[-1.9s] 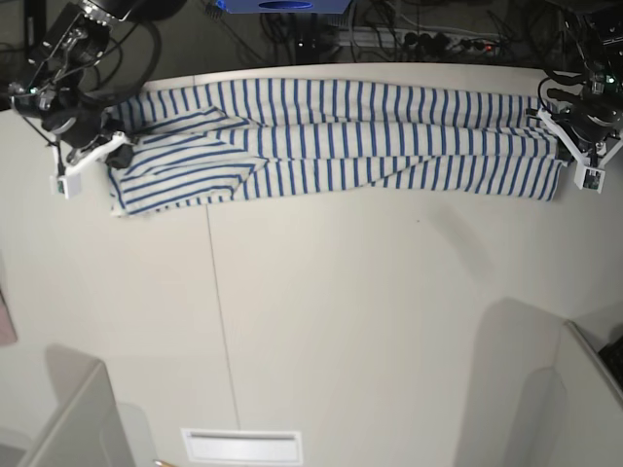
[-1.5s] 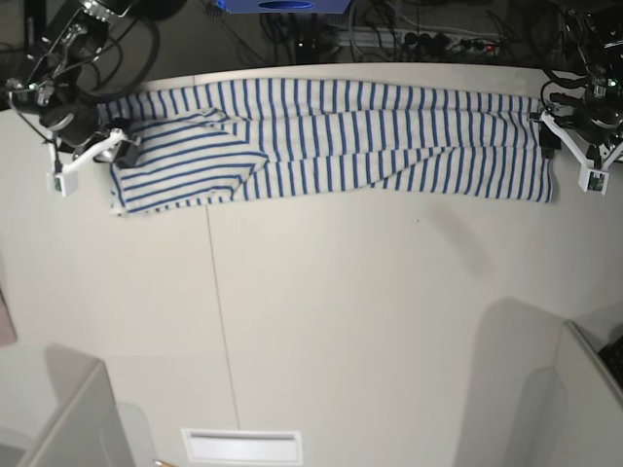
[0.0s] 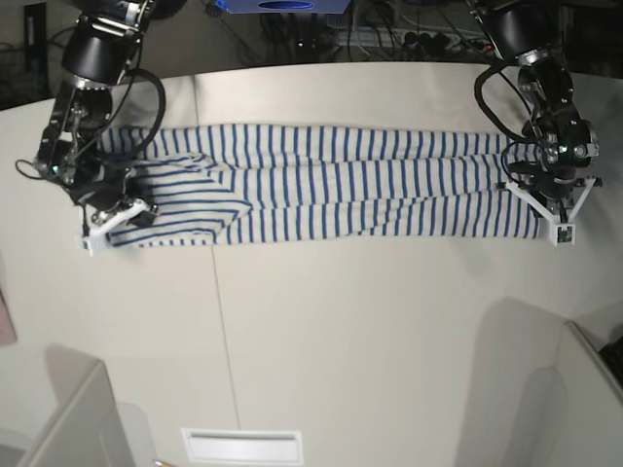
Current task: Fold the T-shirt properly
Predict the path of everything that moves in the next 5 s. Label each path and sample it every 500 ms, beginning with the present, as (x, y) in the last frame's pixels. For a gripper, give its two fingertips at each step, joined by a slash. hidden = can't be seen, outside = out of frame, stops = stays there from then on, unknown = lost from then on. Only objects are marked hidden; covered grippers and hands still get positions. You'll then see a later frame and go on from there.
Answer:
blue and white striped T-shirt: (317, 185) (317, 185) (317, 185) (317, 185) (317, 185) (331, 184) (343, 181) (317, 182) (303, 181) (295, 181) (292, 181)
robot's left gripper: (536, 214)/(536, 214) (562, 213)/(561, 213) (596, 205)/(574, 205) (565, 185)/(521, 187) (540, 187)/(501, 189) (534, 183)/(531, 184) (537, 198)/(533, 198) (451, 208)/(447, 206) (368, 194)/(364, 192) (350, 198)/(346, 196) (331, 193)/(327, 191)
robot's right gripper: (145, 229)/(145, 229) (141, 253)/(140, 253) (153, 239)/(153, 239) (154, 231)/(154, 231) (157, 230)/(157, 230) (157, 217)/(157, 217) stops

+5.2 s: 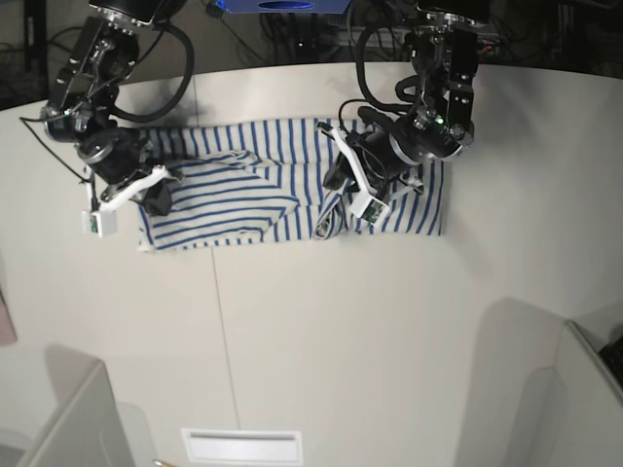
blue and white striped T-shirt: (291, 181) (291, 181) (291, 181) (291, 181) (291, 181) (291, 181) (291, 182) (292, 183) (293, 184) (296, 195) (300, 208)
robot's left gripper: (329, 187)/(325, 184) (329, 186)/(325, 183) (307, 189)/(273, 165) (403, 214)/(403, 214) (539, 175)/(539, 175) (538, 172)/(538, 172) (522, 177)/(522, 177) (469, 169)/(469, 169) (440, 169)/(440, 169) (386, 173)/(386, 173) (379, 189)/(379, 189)
robot's right gripper: (160, 219)/(160, 219) (160, 218)/(160, 218) (160, 218)/(160, 218) (136, 230)/(113, 217) (122, 204)/(98, 187) (150, 213)/(132, 195) (192, 202)/(170, 192) (196, 200)/(180, 194) (198, 197)/(195, 196) (204, 225)/(200, 223) (207, 279)/(203, 278)

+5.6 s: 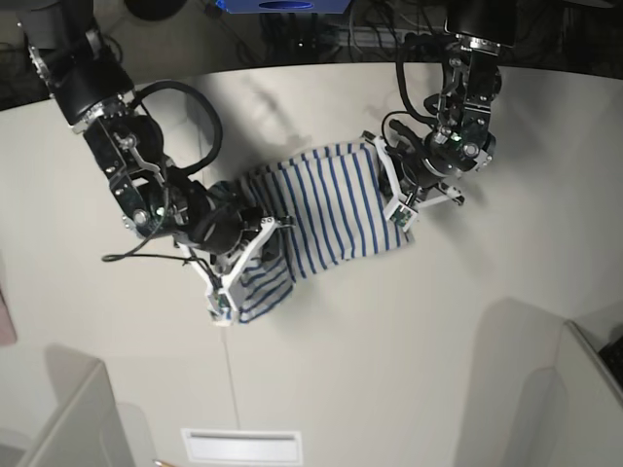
blue and white striped T-shirt: (305, 224) (316, 219) (328, 214) (333, 212) (334, 210) (335, 209) (337, 206) stops
robot's left gripper: (380, 190)/(380, 189) (381, 191)/(380, 190) (427, 186)/(427, 185) (491, 169)/(491, 169) (516, 166)/(515, 166) (517, 172)/(516, 172) (529, 179)/(529, 178) (514, 172)/(514, 172) (456, 178)/(456, 178) (439, 170)/(401, 164) (420, 188)/(391, 190)
robot's right gripper: (272, 261)/(266, 261) (326, 240)/(320, 241) (347, 223)/(342, 225) (357, 238)/(351, 239) (355, 220)/(342, 224) (388, 212)/(354, 225) (423, 196)/(389, 212) (435, 208)/(401, 225) (276, 251)/(276, 251) (264, 239)/(264, 239) (263, 238)/(263, 238)

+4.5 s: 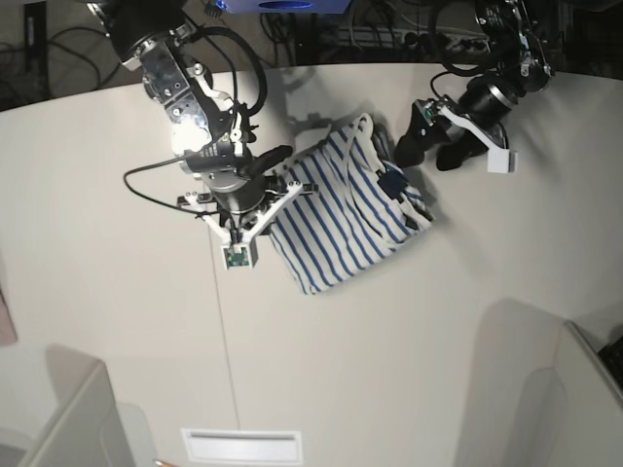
blue and white striped T-shirt: (339, 204) (339, 204) (339, 204) (340, 199) (334, 194) (322, 182) (315, 166) (300, 176) (283, 180) (275, 178) (269, 181)
robot's left gripper: (439, 170)/(401, 164) (420, 188)/(391, 190) (407, 190)/(377, 204) (405, 196)/(383, 205) (385, 205)/(377, 205) (369, 207)/(362, 200) (341, 211)/(341, 200) (317, 225)/(317, 214) (294, 229)/(296, 218) (283, 231)/(286, 221) (252, 240)/(256, 230)
robot's right gripper: (264, 239)/(264, 239) (263, 238)/(263, 238) (263, 237)/(263, 237) (260, 229)/(260, 229) (195, 221)/(195, 221) (133, 193)/(133, 193) (107, 157)/(107, 157) (117, 146)/(117, 146) (122, 147)/(122, 147) (123, 152)/(123, 152) (168, 156)/(168, 156)

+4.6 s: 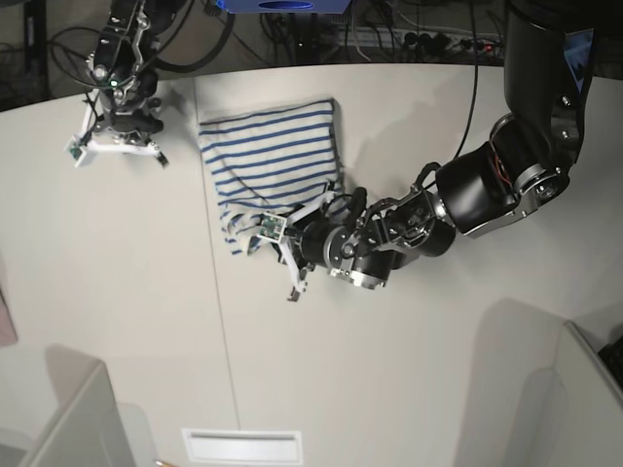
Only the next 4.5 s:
blue and white striped T-shirt: (274, 177) (268, 182) (262, 187) stops
robot's left gripper: (274, 231)/(277, 221) (249, 242)/(253, 232) (237, 263)/(252, 220) (231, 331)/(234, 276) (343, 275)/(343, 274) (374, 142)/(374, 142) outside outside outside outside
robot's right gripper: (127, 153)/(127, 153) (168, 156)/(168, 156) (171, 148)/(171, 148) (170, 146)/(170, 146) (106, 128)/(106, 128) (107, 100)/(107, 100) (132, 13)/(132, 13) outside outside (206, 3)/(206, 3)

